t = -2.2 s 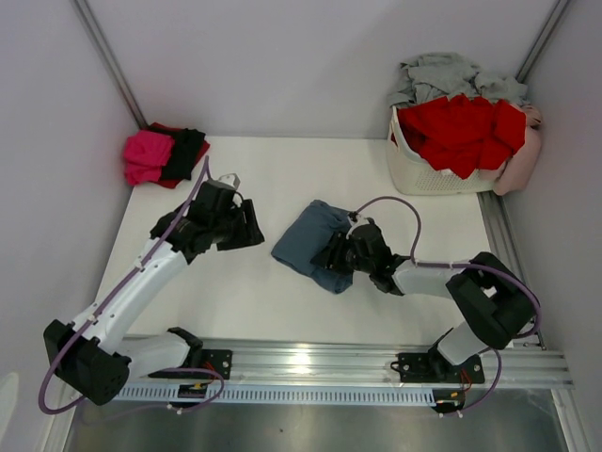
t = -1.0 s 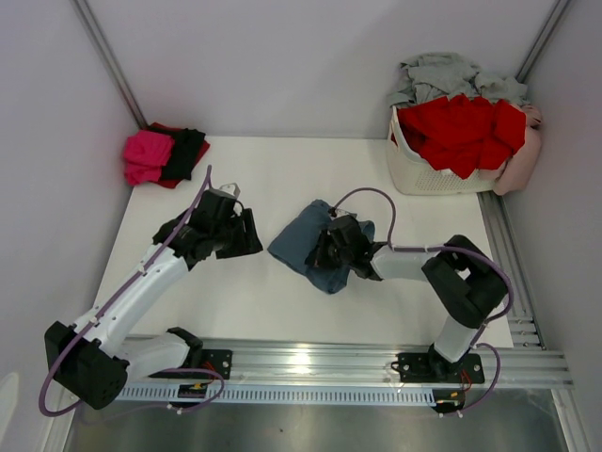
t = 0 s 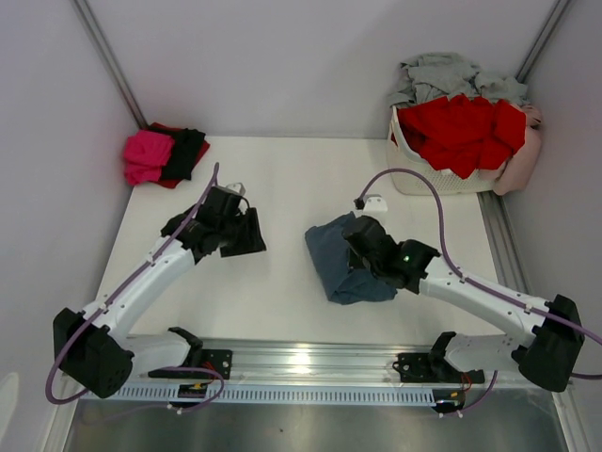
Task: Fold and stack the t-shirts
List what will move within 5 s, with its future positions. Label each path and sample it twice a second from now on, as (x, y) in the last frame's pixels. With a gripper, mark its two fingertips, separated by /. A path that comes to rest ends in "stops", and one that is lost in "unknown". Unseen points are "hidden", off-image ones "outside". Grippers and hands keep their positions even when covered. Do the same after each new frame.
blue t-shirt: (347, 262) (340, 261) (317, 261) (293, 269) (304, 268) (313, 282) (317, 284) (322, 286) (326, 287) (333, 291) (335, 291)
robot's left gripper: (245, 250)/(264, 247) (262, 249)/(284, 245) (244, 236)/(273, 228) (222, 238)/(251, 228) (229, 242)/(258, 232) (235, 242)/(264, 233) (242, 242)/(269, 234) (275, 249)/(298, 243) (310, 273)/(323, 269) (331, 277)/(341, 273) (333, 277)/(343, 273)
robot's right gripper: (353, 250)/(353, 250) (351, 251)/(351, 251) (273, 236)/(273, 236) (254, 242)/(254, 242) (301, 249)/(301, 249) (337, 282)/(337, 282) (342, 286)/(359, 287) (356, 255)/(388, 267) (347, 252)/(347, 252) (331, 262)/(331, 262) (334, 260)/(334, 260)

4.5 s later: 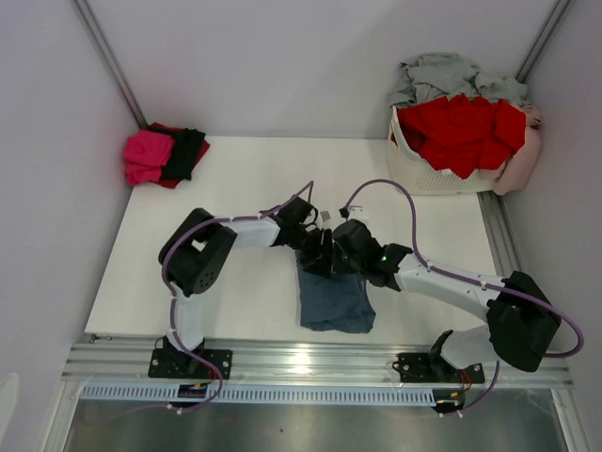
blue t-shirt: (334, 291) (335, 291) (330, 284) (324, 274) (319, 269) (313, 266) (294, 269) (293, 267) (297, 265) (306, 260) (314, 254)
robot's left gripper: (331, 277)/(341, 274) (332, 276)/(343, 272) (332, 267)/(332, 267) (320, 256)/(320, 256) (314, 253)/(314, 253) (310, 253)/(314, 253) (271, 253)/(302, 251) (247, 269)/(278, 261) (257, 291)/(286, 281) (281, 278)/(303, 270) (296, 271)/(301, 269)
robot's right gripper: (331, 262)/(331, 262) (335, 260)/(335, 260) (331, 250)/(331, 250) (326, 256)/(326, 256) (326, 281)/(326, 281) (342, 298)/(342, 298) (339, 271)/(369, 267) (336, 270)/(367, 266) (333, 263)/(363, 258) stops

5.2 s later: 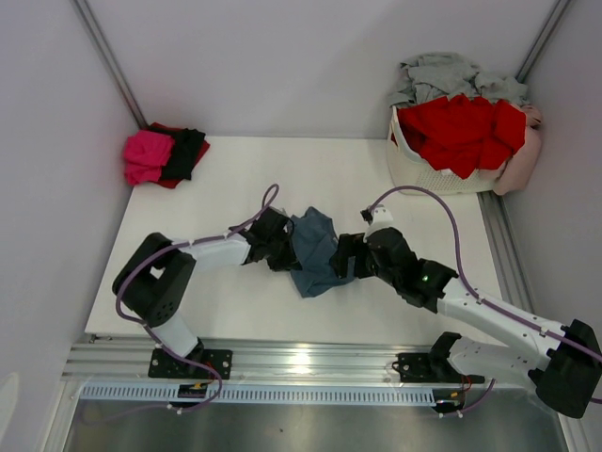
blue t-shirt: (317, 252) (297, 218) (265, 182) (233, 155) (198, 117) (206, 116) (214, 115) (184, 104) (156, 119) (171, 154) (173, 158)
robot's left gripper: (298, 267)/(299, 267) (281, 220)/(281, 220) (256, 182)/(256, 182) (227, 172)/(228, 171) (197, 108)/(198, 108) (159, 114)/(160, 113) (221, 102)/(221, 102) (161, 97)/(161, 96) (157, 112)/(158, 112) (160, 167)/(161, 166) (164, 188)/(178, 166)
robot's right gripper: (331, 260)/(359, 255) (331, 257)/(359, 252) (335, 255)/(362, 250) (340, 257)/(366, 254) (334, 263)/(359, 259) (330, 267)/(356, 263) (326, 265)/(352, 261) (315, 268)/(341, 263) (306, 274)/(331, 268) (306, 268)/(331, 263) (306, 267)/(335, 260)

